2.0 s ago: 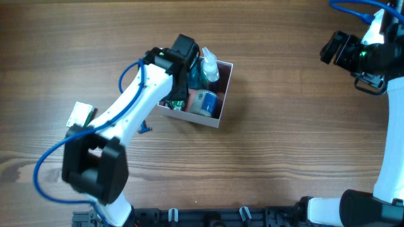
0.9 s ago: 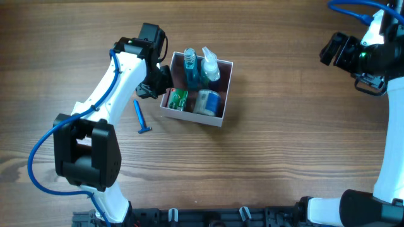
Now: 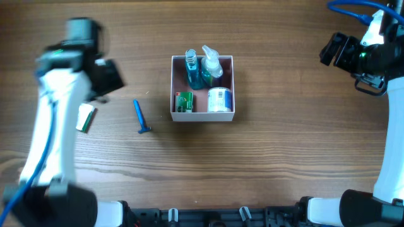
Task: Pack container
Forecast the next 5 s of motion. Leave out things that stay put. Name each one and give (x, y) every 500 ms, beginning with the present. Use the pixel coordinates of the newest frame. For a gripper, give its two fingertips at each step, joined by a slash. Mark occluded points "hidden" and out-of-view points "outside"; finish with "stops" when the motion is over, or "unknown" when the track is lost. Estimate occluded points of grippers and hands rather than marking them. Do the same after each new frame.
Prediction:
white and blue round tub: (220, 100) (220, 100) (220, 100) (220, 100) (220, 100) (220, 100) (220, 100) (220, 100) (214, 101) (208, 102) (206, 102)
white and green soap box: (81, 117) (81, 117) (81, 117) (81, 117) (85, 115) (88, 110) (131, 82) (183, 88) (183, 95) (184, 99) (184, 98)
robot's left gripper: (95, 93)/(115, 84) (56, 110)/(88, 101) (64, 113)/(95, 110) (73, 118)/(100, 118) (82, 116)/(96, 116) (86, 111)/(98, 109) (125, 82)/(139, 80) (179, 87)/(192, 86) (174, 96)/(199, 93) (144, 95)/(177, 90) (120, 114)/(147, 99)

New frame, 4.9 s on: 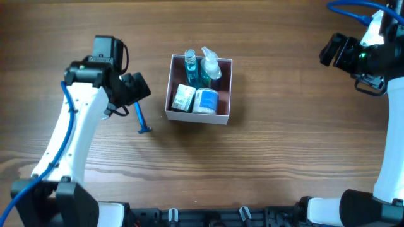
white and blue round tub: (206, 102) (208, 102) (212, 102) (214, 102) (215, 103) stops
blue disposable razor: (141, 117) (141, 117) (141, 117) (141, 116) (141, 114) (162, 90) (183, 86) (191, 92) stops
robot's left gripper: (115, 108)/(144, 93) (129, 125)/(154, 111) (133, 127)/(153, 116) (139, 123)/(146, 119) (142, 121)/(144, 120) (152, 85)/(153, 85) (186, 90)/(188, 91) (177, 93)/(185, 93) (145, 83)/(145, 83) (166, 101)/(166, 101) (169, 102)/(169, 102)

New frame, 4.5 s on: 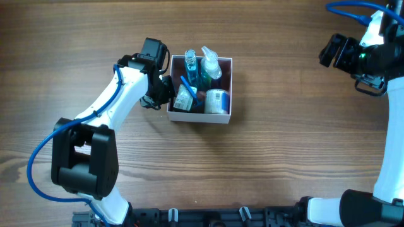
robot's left gripper: (166, 101)/(166, 101) (169, 102)/(169, 102) (117, 70)/(145, 59) (104, 70)/(134, 58) (94, 108)/(127, 97) (93, 128)/(125, 117) stops
robot's right gripper: (322, 55)/(356, 70) (321, 55)/(356, 70) (291, 22)/(328, 23) (280, 26)/(316, 24) (300, 75)/(340, 74) (294, 126)/(331, 124) (293, 131)/(330, 129) (292, 123)/(330, 118) (283, 117)/(319, 110) (280, 120)/(316, 113) (280, 120)/(316, 113)

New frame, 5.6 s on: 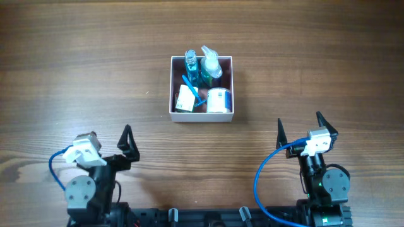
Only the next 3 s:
robot's left gripper: (95, 131)/(128, 125) (105, 121)/(137, 120) stops

